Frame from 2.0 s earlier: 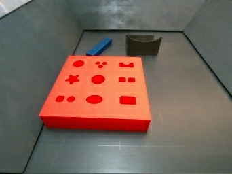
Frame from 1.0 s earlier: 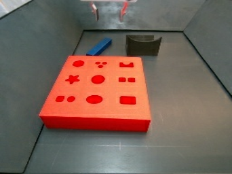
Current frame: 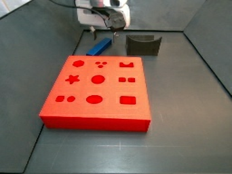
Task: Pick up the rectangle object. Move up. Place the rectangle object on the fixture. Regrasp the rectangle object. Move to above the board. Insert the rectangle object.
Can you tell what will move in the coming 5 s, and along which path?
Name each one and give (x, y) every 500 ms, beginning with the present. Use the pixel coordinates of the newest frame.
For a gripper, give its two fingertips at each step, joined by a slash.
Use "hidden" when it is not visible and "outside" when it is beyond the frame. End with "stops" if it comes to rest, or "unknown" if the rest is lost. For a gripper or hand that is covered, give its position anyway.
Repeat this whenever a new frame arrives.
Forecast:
blue rectangular block: (99, 47) (99, 47) (98, 47) (97, 47) (96, 46) (95, 38) (93, 25) (92, 12) (103, 6) (114, 1) (124, 1)
gripper: (115, 42)/(97, 40) (115, 44)/(97, 42) (109, 44)/(101, 43) (108, 44)/(100, 42) (108, 44)/(100, 43) (108, 35)/(100, 34) (108, 24)/(100, 23) (108, 10)/(99, 9) outside outside outside

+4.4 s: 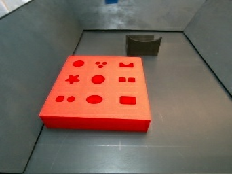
blue rectangular block: (112, 1) (122, 1) (132, 1) (140, 1) (143, 2) (146, 8) (146, 23) (145, 36) stops
gripper: outside outside outside (143, 1)/(133, 2) (150, 2)/(139, 2) (149, 18)/(138, 18) (147, 35)/(138, 35) (147, 43)/(138, 43) (155, 36)/(134, 36) (158, 21)/(136, 21) (163, 11)/(139, 10)

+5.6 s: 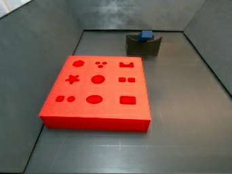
blue rectangular block: (144, 37) (144, 37) (144, 37) (144, 37) (144, 37) (144, 37) (144, 37) (144, 37) (144, 37) hidden (148, 20)
gripper: outside outside outside outside outside outside (163, 8)/(138, 7) (160, 26)/(136, 26) (157, 41)/(135, 41) (154, 33)/(144, 34) (160, 16)/(149, 17)

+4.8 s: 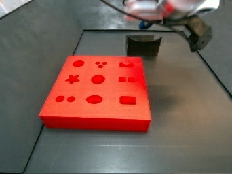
blue rectangular block: (148, 20) hidden hidden hidden hidden hidden (112, 3) (112, 5) (121, 9) (130, 12) (138, 23)
gripper: (158, 23)/(147, 24) (164, 2)/(152, 3) outside outside outside outside outside outside outside outside outside

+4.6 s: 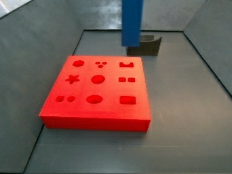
blue rectangular block: (132, 13) (140, 25) (147, 37) (148, 50) (143, 60) (139, 62) (136, 63) (134, 65) (132, 66) (131, 67) (130, 68)
gripper: outside (165, 1)/(141, 3) (171, 27)/(149, 28) (158, 45)/(137, 46) (155, 55)/(134, 56) (153, 57)/(132, 58) (150, 58)/(129, 59) (145, 61)/(125, 62) (145, 62)/(124, 63) (142, 64)/(121, 65) (142, 64)/(121, 65)

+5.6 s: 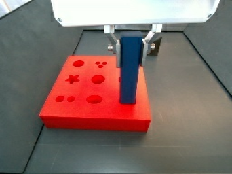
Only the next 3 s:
blue rectangular block: (130, 68) (129, 68) (129, 68) (128, 72) (127, 76) (132, 80) (135, 86)
gripper: (142, 64)/(121, 65) (142, 65)/(121, 65) (142, 65)/(121, 65) (140, 68)/(120, 69) (139, 73)/(119, 73) (144, 77)/(126, 77) (146, 83)/(128, 83)

